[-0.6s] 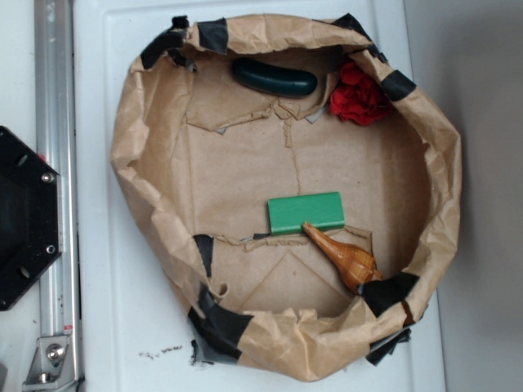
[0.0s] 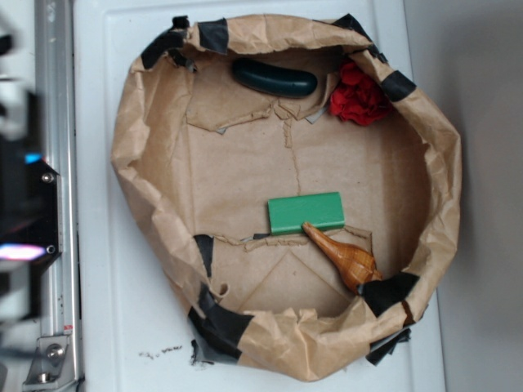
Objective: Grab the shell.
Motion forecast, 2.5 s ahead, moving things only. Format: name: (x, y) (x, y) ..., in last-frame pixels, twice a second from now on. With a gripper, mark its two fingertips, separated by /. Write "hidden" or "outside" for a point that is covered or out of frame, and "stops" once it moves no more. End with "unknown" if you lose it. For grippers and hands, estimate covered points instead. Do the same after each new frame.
brown spiral shell: (348, 261) (348, 261) (348, 261) (348, 261) hidden (362, 247)
black robot gripper: outside (213, 187)/(276, 137) (298, 257)/(360, 212) (321, 274)/(372, 236) (340, 278)/(367, 252) (353, 263)/(384, 233)

